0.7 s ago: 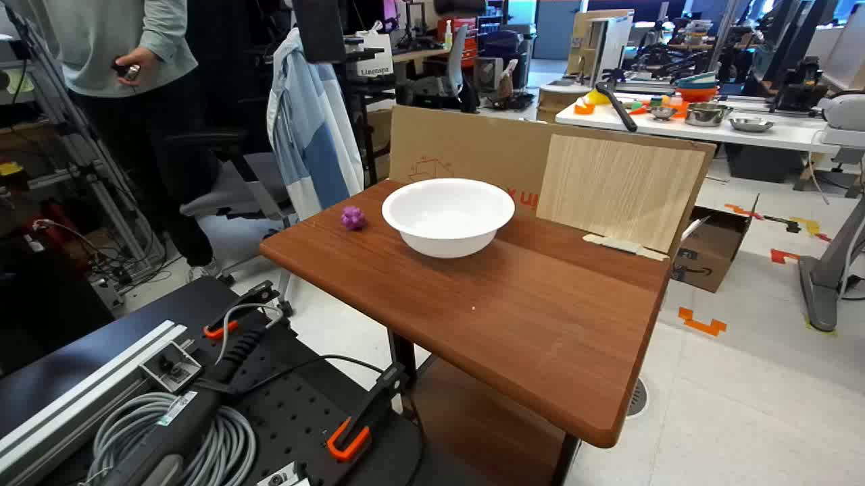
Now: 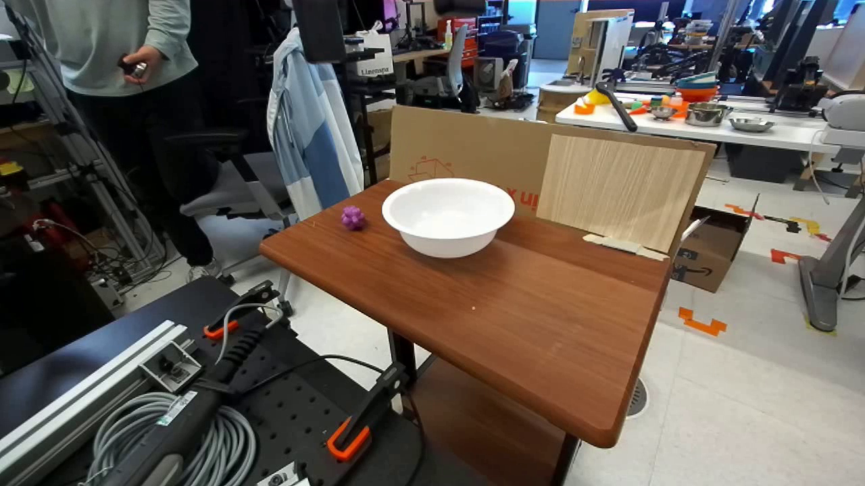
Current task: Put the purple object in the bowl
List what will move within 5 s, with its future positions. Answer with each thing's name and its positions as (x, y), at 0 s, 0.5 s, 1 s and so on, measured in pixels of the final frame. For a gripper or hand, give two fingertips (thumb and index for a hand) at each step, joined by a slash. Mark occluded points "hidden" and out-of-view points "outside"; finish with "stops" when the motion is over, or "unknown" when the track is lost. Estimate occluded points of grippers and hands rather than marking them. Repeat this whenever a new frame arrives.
human hand on the right: (123, 59)/(124, 76) (125, 60)/(126, 76) (127, 60)/(127, 77) (128, 61)/(128, 77) (126, 61)/(126, 77) (126, 61)/(125, 77) (127, 61)/(125, 77) (120, 59)/(118, 75) (113, 57)/(111, 73) (99, 53)/(98, 70) (62, 42)/(61, 59)
gripper: (461, 11)/(333, 60) (446, 4)/(318, 47) (396, 26)/(294, 57) (385, 29)/(296, 60) (399, 61)/(323, 95) (392, 104)/(321, 132) (401, 129)/(344, 153) (389, 152)/(336, 173) (375, 154)/(325, 176) (380, 155)/(330, 175) (385, 175)/(336, 191)

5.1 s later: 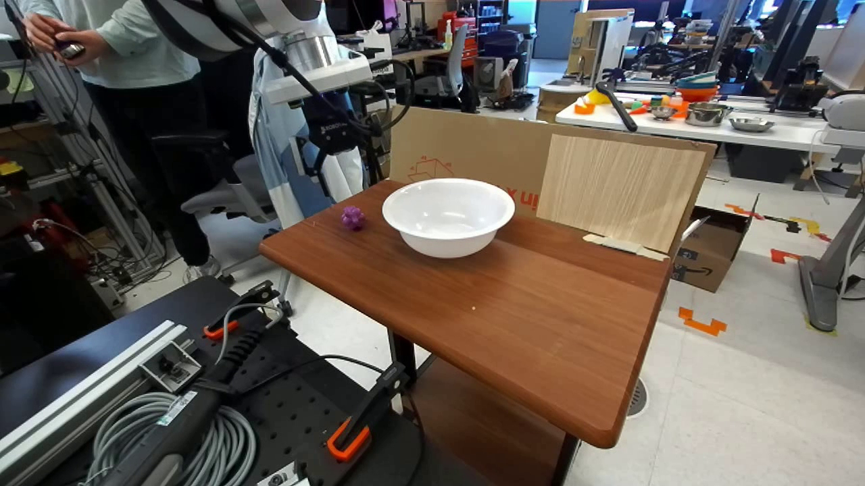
purple toy grapes: (353, 217) (353, 217) (353, 217) (353, 217) (353, 217) (359, 217) (362, 203) (358, 178) (357, 146) (388, 147) (421, 160)
human hand on the right: (57, 36)/(55, 54) (26, 22)/(25, 37) (35, 15)/(28, 28) (31, 11)/(30, 26) (34, 8)/(34, 24) (40, 10)/(38, 25) (43, 13)/(40, 28) (45, 14)/(42, 29) (45, 15)/(41, 32) (47, 18)/(42, 35) (50, 20)/(45, 36)
human hand on the left: (65, 27)/(57, 45) (42, 13)/(27, 28) (38, 9)/(28, 20) (36, 9)/(30, 21) (40, 8)/(36, 22) (46, 9)/(41, 22) (48, 10)/(43, 23) stops
gripper: (380, 179)/(331, 194) (360, 180)/(312, 196) (393, 195)/(344, 207) (391, 191)/(345, 200) (380, 193)/(335, 201) (388, 217)/(348, 221) (384, 220)/(359, 221) (379, 207)/(354, 209) (377, 153)/(351, 156) (411, 145)/(381, 147) (442, 178)/(410, 175)

